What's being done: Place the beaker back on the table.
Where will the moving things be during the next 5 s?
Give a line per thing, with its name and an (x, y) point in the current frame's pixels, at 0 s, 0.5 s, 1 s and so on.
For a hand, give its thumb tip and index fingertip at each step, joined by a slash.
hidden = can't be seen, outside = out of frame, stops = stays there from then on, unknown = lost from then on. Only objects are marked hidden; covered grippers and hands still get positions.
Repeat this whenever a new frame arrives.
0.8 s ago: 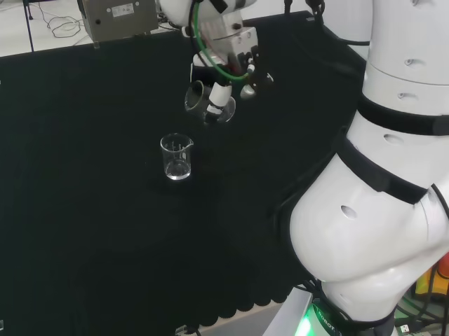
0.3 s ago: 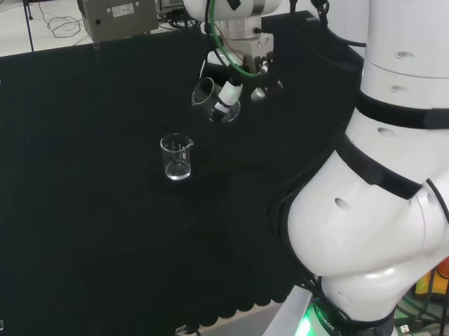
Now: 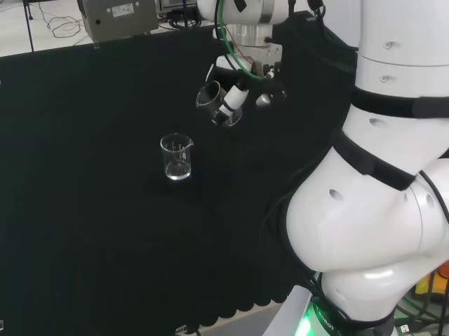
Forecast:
clear glass beaker: (220, 104) (222, 107) (221, 110) (222, 113) (224, 117) (225, 120) (226, 121) (225, 118) (223, 112) (225, 113) (227, 113)
white and black robot hand: (217, 121)/(206, 90) (219, 121)/(211, 93) (218, 123)/(212, 95) (219, 126)/(213, 99) (220, 129)/(215, 102) (221, 131)/(216, 105) (222, 132)/(217, 105) (222, 130)/(217, 103) (220, 125)/(214, 97) (222, 126)/(217, 98) (223, 124)/(218, 96)

